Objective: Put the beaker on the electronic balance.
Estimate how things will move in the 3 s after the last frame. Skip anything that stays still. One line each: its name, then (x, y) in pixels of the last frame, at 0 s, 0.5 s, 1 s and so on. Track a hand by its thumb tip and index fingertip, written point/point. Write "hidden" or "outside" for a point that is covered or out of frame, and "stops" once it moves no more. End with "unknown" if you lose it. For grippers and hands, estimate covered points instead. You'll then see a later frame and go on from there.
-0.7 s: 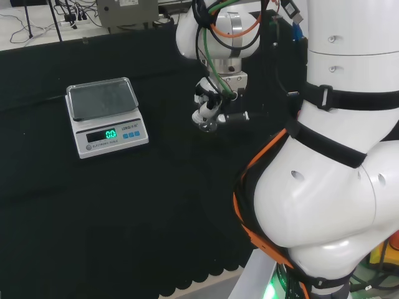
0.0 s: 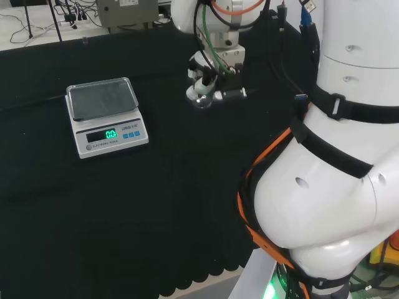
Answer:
clear glass beaker: (202, 90) (181, 73) (151, 76) (120, 78) (96, 82) (97, 90) (97, 90)
robot hand: (192, 95)/(196, 75) (171, 77)/(175, 58) (140, 80)/(144, 61) (110, 83)/(112, 65) (86, 88)/(87, 69) (85, 95)/(85, 73) (82, 95)/(74, 63)

